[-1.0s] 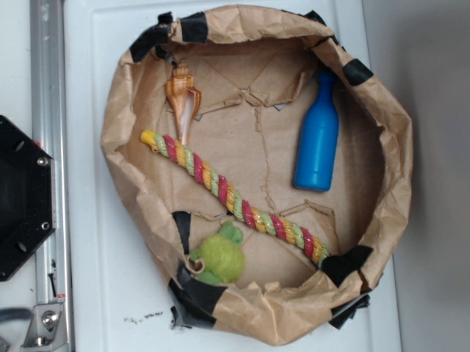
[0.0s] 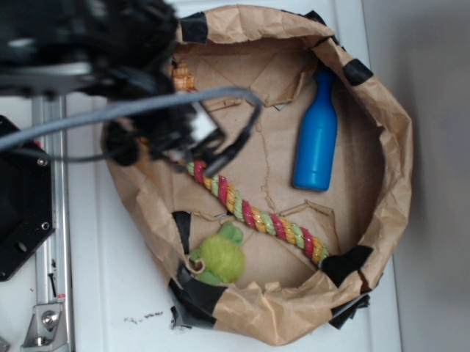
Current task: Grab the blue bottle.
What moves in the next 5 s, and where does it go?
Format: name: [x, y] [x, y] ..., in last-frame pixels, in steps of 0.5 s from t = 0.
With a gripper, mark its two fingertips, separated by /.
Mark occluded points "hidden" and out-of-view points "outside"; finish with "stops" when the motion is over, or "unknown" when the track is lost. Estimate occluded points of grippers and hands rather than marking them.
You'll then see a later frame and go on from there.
blue plastic bottle: [317, 135] [317, 135] [300, 131] hidden hidden [299, 139] [292, 133] [302, 115] [317, 107] [319, 133] [264, 180]
robot's right gripper: [148, 57]/[195, 135] [242, 102]/[302, 140] [295, 116]/[350, 151] [291, 121]/[326, 154] [320, 113]/[334, 151] [304, 123]/[334, 196] [295, 113]/[320, 168] [297, 110]/[313, 156] [326, 75]/[338, 142] [317, 114]/[341, 194] [270, 153]/[289, 233]

